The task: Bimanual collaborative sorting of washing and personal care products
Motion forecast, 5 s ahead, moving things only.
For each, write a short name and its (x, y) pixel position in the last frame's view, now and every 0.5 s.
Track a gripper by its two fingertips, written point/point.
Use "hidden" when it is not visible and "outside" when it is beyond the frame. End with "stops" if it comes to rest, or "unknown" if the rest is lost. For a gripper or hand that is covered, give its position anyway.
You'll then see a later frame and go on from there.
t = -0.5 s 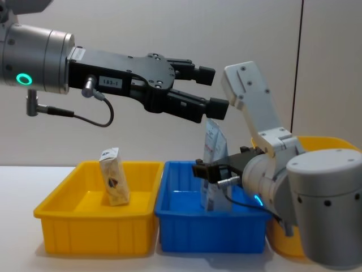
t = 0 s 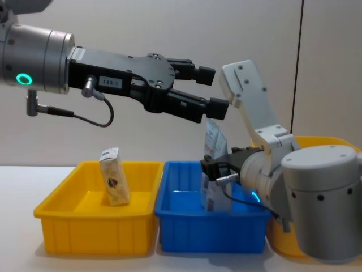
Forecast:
light blue and white tube: (219, 181) (223, 181) (227, 181) (228, 159) (228, 132) (263, 100) (309, 93) (324, 109) (308, 124) (314, 172) (345, 202)
right gripper: (204, 165)/(225, 160) (209, 166)/(225, 162) (214, 167)/(225, 163) (217, 142)/(227, 138) (219, 110)/(229, 106) (259, 77)/(269, 73) (305, 70)/(315, 66) (317, 86)/(327, 83) (300, 102)/(311, 99) (294, 104)/(313, 101) (292, 98)/(320, 97)

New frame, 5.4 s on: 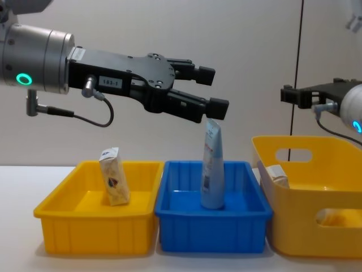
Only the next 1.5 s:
right gripper: (284, 94)/(318, 94) (299, 108)/(318, 104) (314, 121)/(319, 114) (330, 135)/(319, 124)

